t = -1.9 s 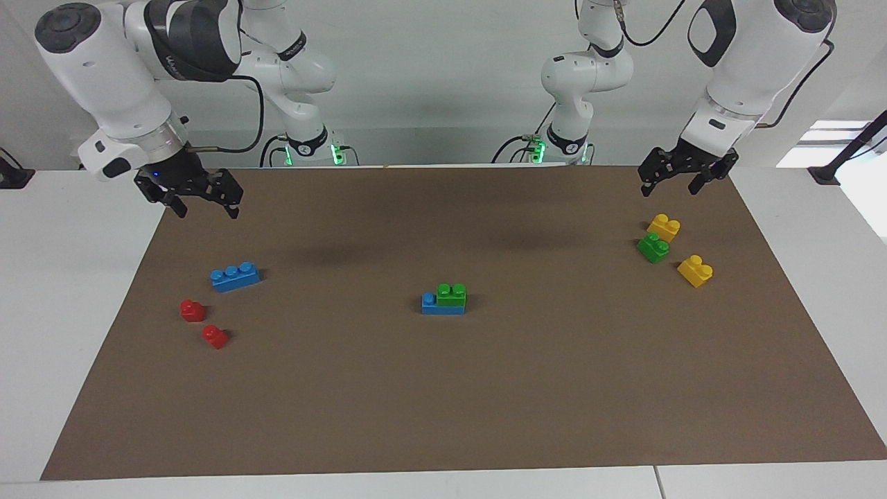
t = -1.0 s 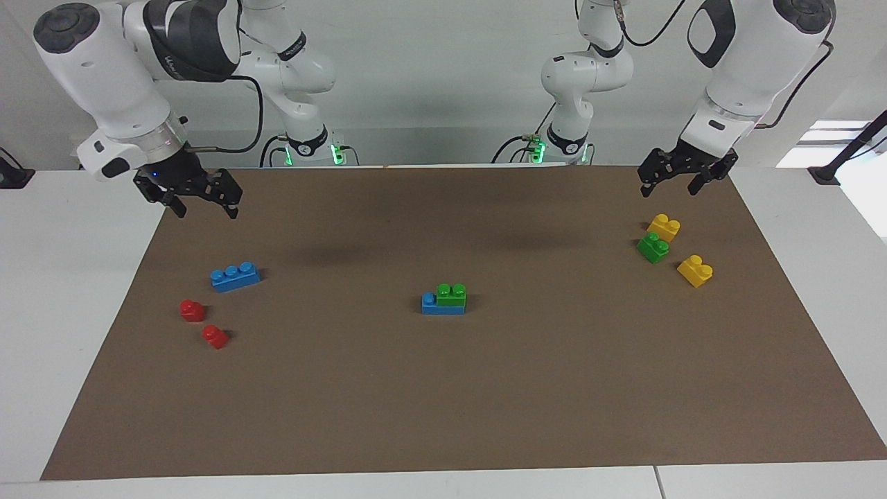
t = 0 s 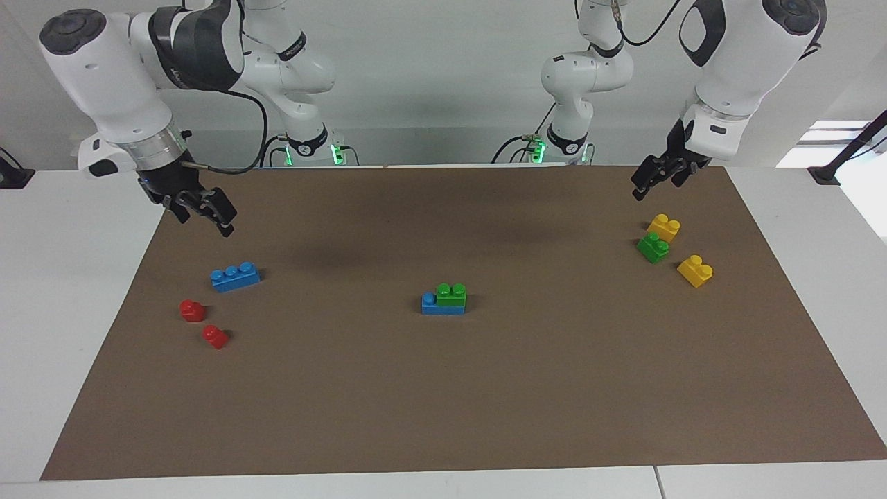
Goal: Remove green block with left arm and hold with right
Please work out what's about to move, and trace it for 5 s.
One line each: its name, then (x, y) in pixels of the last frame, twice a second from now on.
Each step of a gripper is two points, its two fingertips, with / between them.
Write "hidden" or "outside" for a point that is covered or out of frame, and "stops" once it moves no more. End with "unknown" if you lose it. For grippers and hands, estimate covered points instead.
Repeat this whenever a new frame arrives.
robot's left gripper: (640, 197)/(676, 183) (611, 200)/(631, 175) (546, 201)/(555, 171) (514, 206)/(518, 175) (494, 242)/(492, 210) (484, 273)/(478, 239) (473, 296)/(464, 262) (468, 306)/(458, 272) stops
robot's right gripper: (187, 220)/(227, 233) (235, 214)/(249, 244) (315, 235)/(316, 269) (353, 250)/(352, 285) (376, 256)/(377, 290) (400, 270)/(402, 303) (412, 279)/(414, 312) (423, 282)/(425, 314) (425, 285)/(427, 314) (427, 292)/(428, 312) (428, 297)/(429, 309)

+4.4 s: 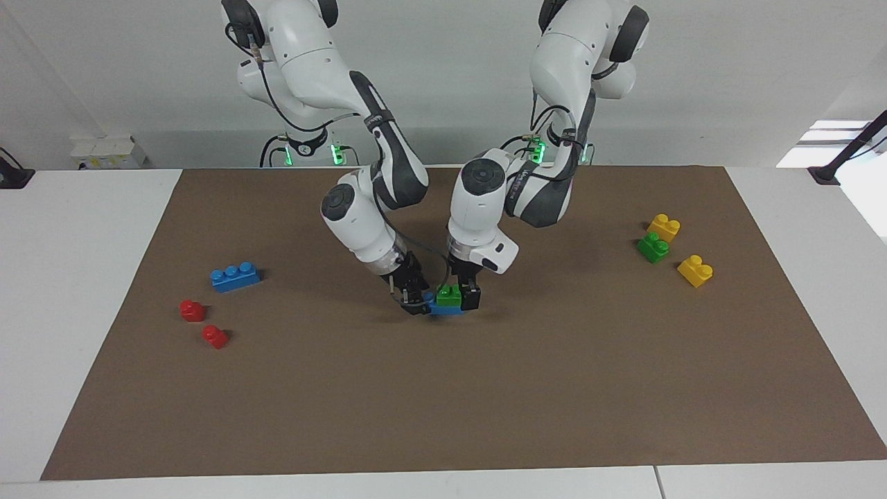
green block: (452, 294) (451, 291) (453, 291) (452, 291) (461, 278) (506, 277) (566, 284) (620, 290) (663, 292) stops
long blue block: (443, 305) (444, 301) (448, 303) (447, 304) (442, 308) (439, 311) (423, 315) (355, 309) (278, 302) (269, 305) (265, 305)
robot's left gripper: (466, 310)/(456, 277) (465, 310)/(456, 278) (463, 309)/(454, 281) (459, 303)/(456, 290) (469, 287)/(464, 274) (508, 281)/(505, 268) (577, 297)/(576, 284) (632, 307)/(633, 295) (670, 304)/(674, 293) (668, 310)/(673, 300) (672, 310)/(678, 300)
robot's right gripper: (426, 290)/(428, 312) (428, 297)/(428, 308) (432, 298)/(432, 309) (430, 299)/(430, 310) (425, 303)/(424, 315) (424, 305)/(424, 316) (409, 311)/(408, 323) (339, 306)/(338, 318) (258, 300)/(256, 313) (254, 303)/(253, 315) (250, 302)/(249, 314)

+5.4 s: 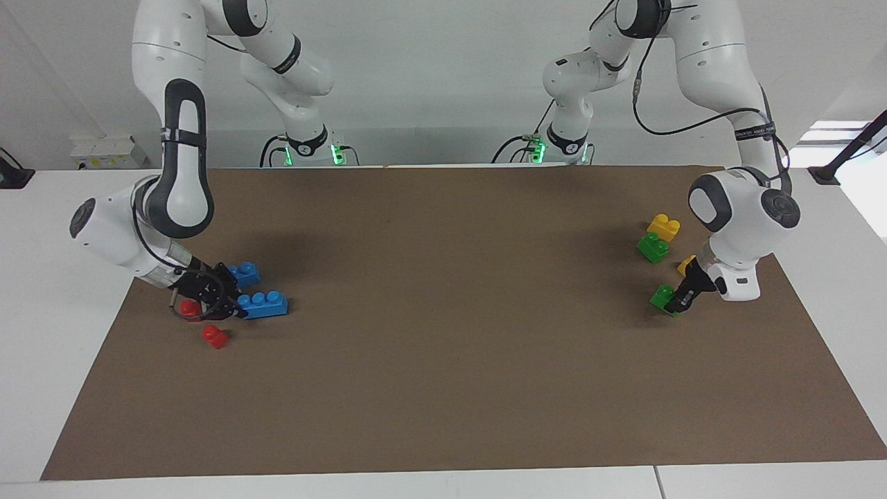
robot's left gripper: (672, 310)/(677, 301) (674, 312)/(677, 302) (664, 315)/(666, 305) (661, 317)/(665, 302) (667, 317)/(675, 289) (689, 301)/(704, 274) (688, 278)/(728, 263) (676, 243)/(721, 237) (678, 198)/(724, 191) (671, 193)/(715, 187) (672, 193)/(715, 188)
robot's right gripper: (247, 304)/(246, 316) (250, 305)/(249, 317) (247, 296)/(244, 325) (225, 288)/(225, 319) (192, 276)/(211, 300) (182, 260)/(218, 275) (173, 240)/(216, 249) (171, 221)/(216, 230) (163, 207)/(211, 213) (163, 203)/(212, 208) (172, 198)/(222, 202)

